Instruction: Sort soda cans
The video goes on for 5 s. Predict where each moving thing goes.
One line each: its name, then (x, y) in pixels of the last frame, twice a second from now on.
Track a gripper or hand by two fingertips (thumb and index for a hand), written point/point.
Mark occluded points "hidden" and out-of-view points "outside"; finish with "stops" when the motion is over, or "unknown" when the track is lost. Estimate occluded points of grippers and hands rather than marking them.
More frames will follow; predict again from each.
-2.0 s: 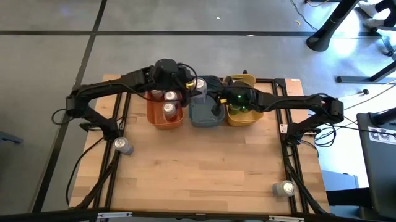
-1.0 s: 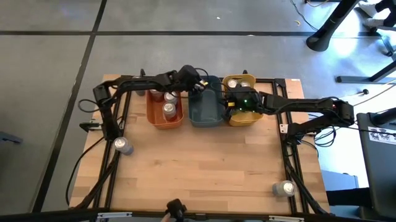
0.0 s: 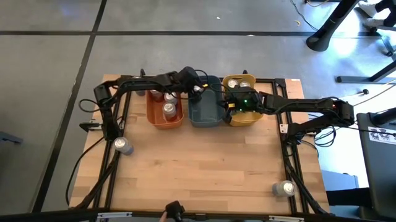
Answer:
robot's left gripper: (195, 83)/(201, 93) (182, 68)/(188, 80) (168, 60)/(174, 74) (149, 64)/(159, 79) (146, 69)/(157, 82) (134, 71)/(148, 79) (133, 76)/(146, 83) (132, 77)/(145, 84) (132, 77)/(145, 85) (135, 83)/(147, 90) (137, 83)/(146, 90)

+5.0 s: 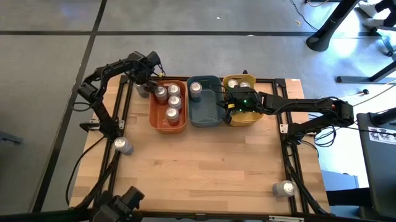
silver and blue soda can: (142, 89) hidden (160, 67) (189, 85) (194, 88) (196, 90) (198, 100) stops
robot's left gripper: (137, 83)/(146, 90) (136, 72)/(145, 79) (150, 63)/(160, 70) (182, 78)/(187, 89) (193, 78)/(197, 91) (197, 82)/(201, 93) (198, 93)/(202, 103) (199, 99)/(202, 109) (198, 99)/(201, 109) stops
robot's right gripper: (216, 103)/(217, 103) (217, 103)/(217, 103) (215, 101)/(216, 101) (210, 87)/(210, 87) (206, 91)/(206, 91) (211, 93)/(211, 93) (218, 98)/(218, 98) stops

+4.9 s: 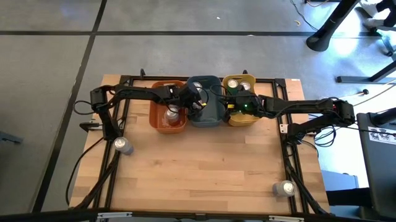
robot's left gripper: (195, 99)/(199, 110) (192, 95)/(198, 106) (193, 95)/(198, 106) (192, 94)/(198, 107) (190, 87)/(196, 101) (173, 98)/(179, 112) (144, 118)/(149, 133) (130, 131)/(131, 147) (121, 134)/(122, 149) (121, 135)/(122, 151) (124, 139)/(123, 154)
robot's right gripper: (219, 99)/(219, 99) (219, 99)/(219, 99) (219, 100)/(219, 100) (219, 100)/(219, 100) (219, 100)/(219, 100) (219, 100)/(219, 100) (219, 100)/(219, 100) (218, 99)/(219, 99) (218, 98)/(218, 98) (216, 100)/(216, 100) (210, 104)/(211, 104)

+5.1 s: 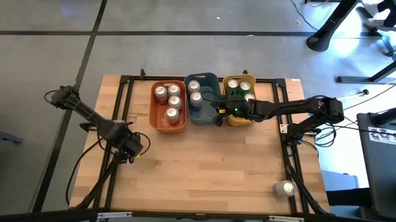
silver and blue soda can: (122, 148) hidden (124, 147) (149, 137) (178, 117) (185, 111) (192, 105) (202, 91) (207, 84) stops
robot's left gripper: (124, 139)/(123, 155) (122, 141)/(120, 153) (126, 141)/(126, 153) (141, 129)/(143, 141) (170, 109)/(171, 122) (184, 102)/(185, 115) (193, 95)/(195, 109) (200, 79)/(204, 91) (208, 74)/(212, 84) (207, 80)/(211, 90) (205, 77)/(211, 88)
robot's right gripper: (210, 104)/(211, 104) (211, 104)/(211, 104) (211, 104)/(211, 104) (209, 106)/(209, 106) (198, 110)/(198, 110) (198, 110)/(198, 110) (200, 107)/(200, 107) (221, 100)/(221, 100) (222, 103)/(222, 102) stops

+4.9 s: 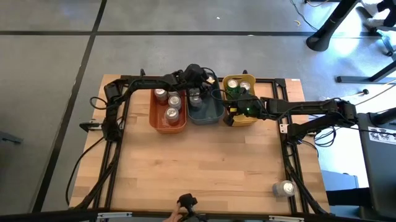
human hand: (183, 216)/(179, 204) (181, 221)/(178, 215) outside outside outside outside outside outside outside outside outside
robot's left gripper: (205, 76)/(211, 87) (206, 77)/(211, 90) (184, 86)/(187, 101) (170, 102)/(173, 116) (172, 101)/(175, 116) (172, 101)/(175, 115) (172, 101)/(175, 115) (172, 102)/(175, 116) (175, 103)/(177, 117) (177, 105)/(179, 120) (177, 106)/(179, 120)
robot's right gripper: (222, 103)/(222, 103) (221, 103)/(221, 103) (221, 102)/(221, 102) (219, 99)/(221, 96) (238, 130)/(243, 113) (241, 141)/(246, 125) (250, 157)/(255, 143) (252, 172)/(254, 156) (274, 190)/(276, 173) (288, 199)/(290, 181) (288, 198)/(291, 181)

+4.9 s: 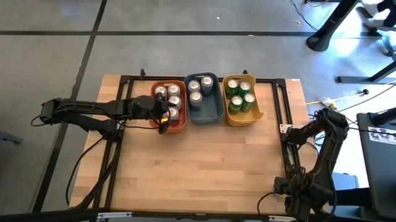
silver and blue soda can: hidden hidden hidden (236, 138) (216, 122) (204, 113) (203, 112) (205, 104) (209, 95) (209, 98) (209, 101)
robot's left gripper: (177, 106)/(179, 120) (177, 106)/(179, 120) (177, 106)/(179, 120) (176, 106)/(179, 120) (181, 104)/(184, 117) (195, 109)/(195, 110) (200, 110)/(200, 110) (192, 105)/(192, 106) (176, 103)/(176, 103) stops
robot's right gripper: (288, 199)/(290, 182) (285, 199)/(288, 183) (276, 186)/(279, 174) (239, 144)/(243, 132) (223, 118)/(227, 106) (208, 119)/(211, 106) (209, 113)/(212, 100) (208, 102)/(212, 90) (210, 96)/(215, 86) (209, 102)/(213, 93) (205, 103)/(210, 90)

